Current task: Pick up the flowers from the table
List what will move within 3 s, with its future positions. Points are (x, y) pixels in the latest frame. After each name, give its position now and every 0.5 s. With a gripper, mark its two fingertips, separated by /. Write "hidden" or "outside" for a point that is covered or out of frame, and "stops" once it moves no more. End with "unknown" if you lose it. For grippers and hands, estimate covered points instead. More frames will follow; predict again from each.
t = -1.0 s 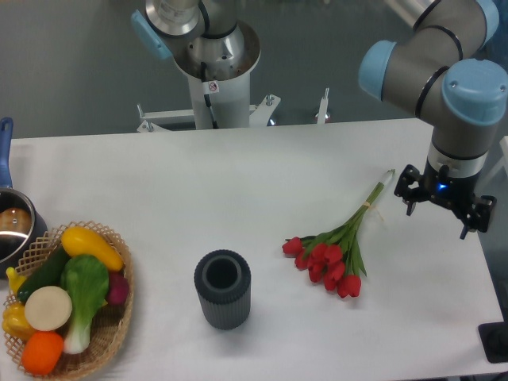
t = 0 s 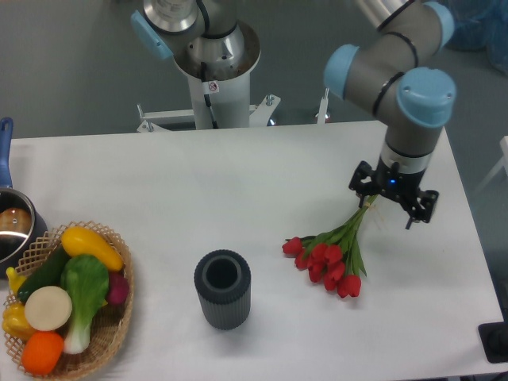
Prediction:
bouquet of red tulips: (337, 241) (337, 241) (337, 241) (341, 241) (345, 241) (360, 240) (376, 240)
gripper: (407, 224)/(364, 205) (376, 236)/(337, 214) (365, 244)/(329, 222) (355, 254)/(320, 233) (340, 244)/(340, 243) (359, 240)/(359, 240) (381, 238)/(381, 238)

